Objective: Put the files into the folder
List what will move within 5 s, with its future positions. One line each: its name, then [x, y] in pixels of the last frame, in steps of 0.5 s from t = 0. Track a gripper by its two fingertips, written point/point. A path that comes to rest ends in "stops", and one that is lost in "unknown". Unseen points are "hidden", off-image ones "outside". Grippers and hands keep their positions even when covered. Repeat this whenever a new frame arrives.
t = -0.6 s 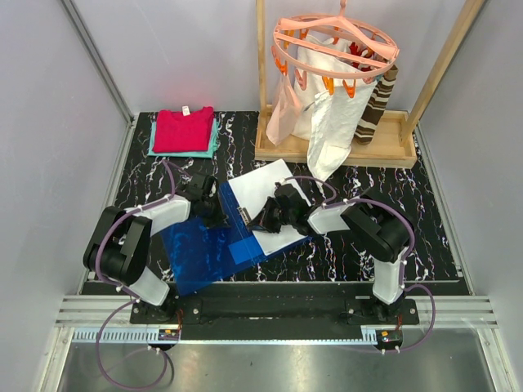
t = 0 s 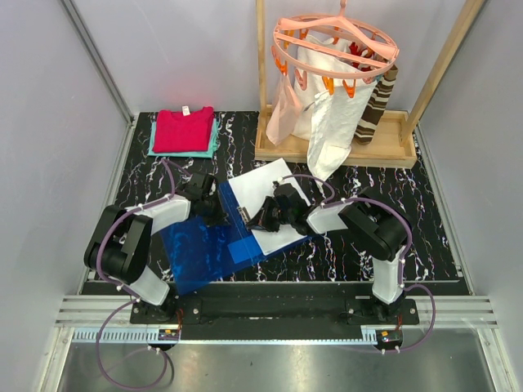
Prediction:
robot's left gripper: [229, 224]/[229, 224] [230, 223]/[230, 223] [234, 220]/[234, 220] [235, 219]/[235, 219] [236, 219]/[236, 219] [236, 220]/[236, 220] [215, 223]/[230, 218] [178, 221]/[197, 212] [179, 224]/[198, 214] [177, 216]/[196, 206] [174, 207]/[193, 196]
robot's right gripper: [249, 227]/[249, 227] [252, 227]/[252, 227] [249, 227]/[249, 227] [251, 227]/[251, 227] [247, 224]/[249, 225] [244, 225]/[252, 228] [245, 226]/[265, 225] [250, 285]/[261, 257] [217, 297]/[221, 269] [206, 293]/[209, 272] [203, 273]/[204, 270]

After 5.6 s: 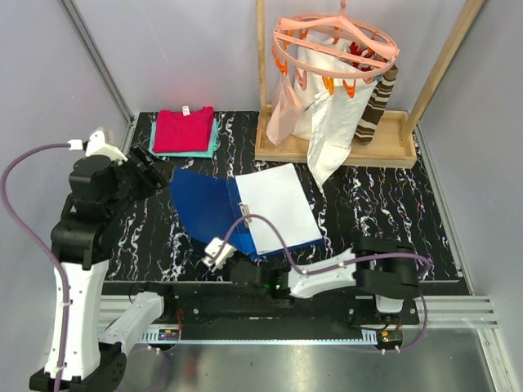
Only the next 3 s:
blue folder: [248, 210] [254, 210] [263, 209] [272, 214] stops
robot's left gripper: [150, 176]/[171, 164] [138, 174]/[161, 162] [190, 189]/[207, 181] [250, 203]/[260, 200] [257, 211]/[265, 208] [249, 201]/[265, 196] [230, 182]/[250, 184]
robot's right gripper: [218, 247]/[218, 247] [241, 243]/[241, 243] [286, 242]/[286, 242] [297, 245]/[311, 250] [300, 225]/[323, 229] [290, 213]/[316, 214] [312, 201]/[337, 204]

